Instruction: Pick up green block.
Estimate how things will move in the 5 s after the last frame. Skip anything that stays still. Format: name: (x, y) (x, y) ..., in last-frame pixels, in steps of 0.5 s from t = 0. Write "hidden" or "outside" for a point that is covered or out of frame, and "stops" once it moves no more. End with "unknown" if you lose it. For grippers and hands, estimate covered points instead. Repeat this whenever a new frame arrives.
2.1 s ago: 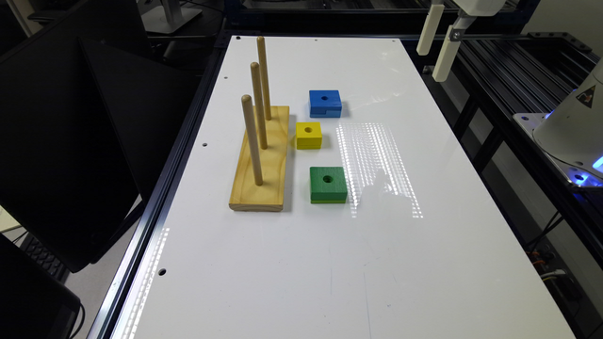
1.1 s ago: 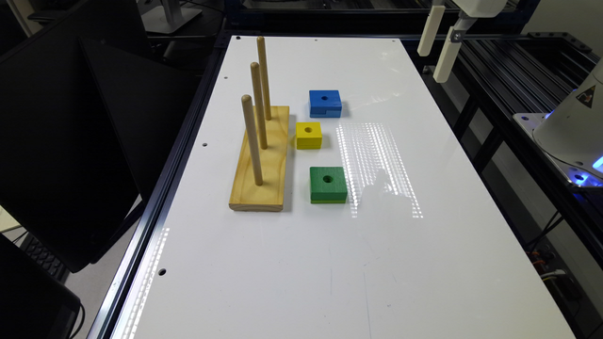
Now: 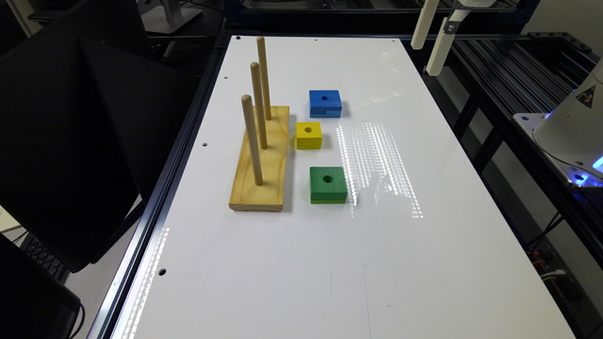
gripper: (417, 39) (408, 39) (383, 51) (375, 57) (357, 73) (352, 92) (349, 102) (331, 101) (328, 108) (328, 114) (320, 131)

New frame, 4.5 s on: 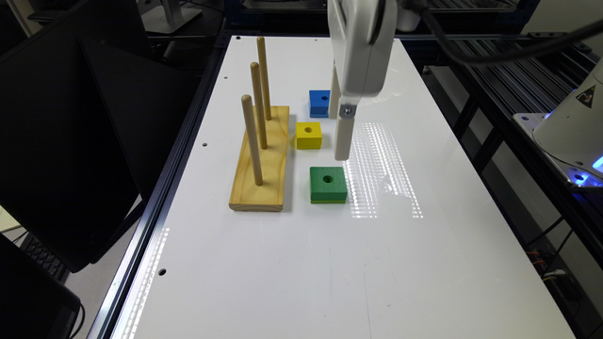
gripper: (328, 114) (320, 131) (318, 142) (316, 154) (316, 159) (316, 165) (313, 175) (312, 177) (311, 177) (311, 176) (309, 167)

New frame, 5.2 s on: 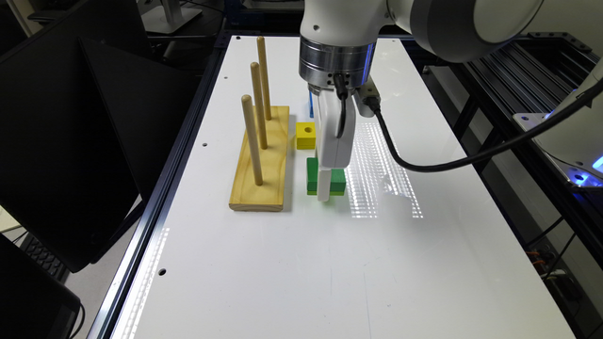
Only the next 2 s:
green block: (326, 176) (329, 153) (334, 131) (342, 104) (347, 88)
gripper: (309, 165) (310, 148) (314, 127) (321, 105) (332, 69)

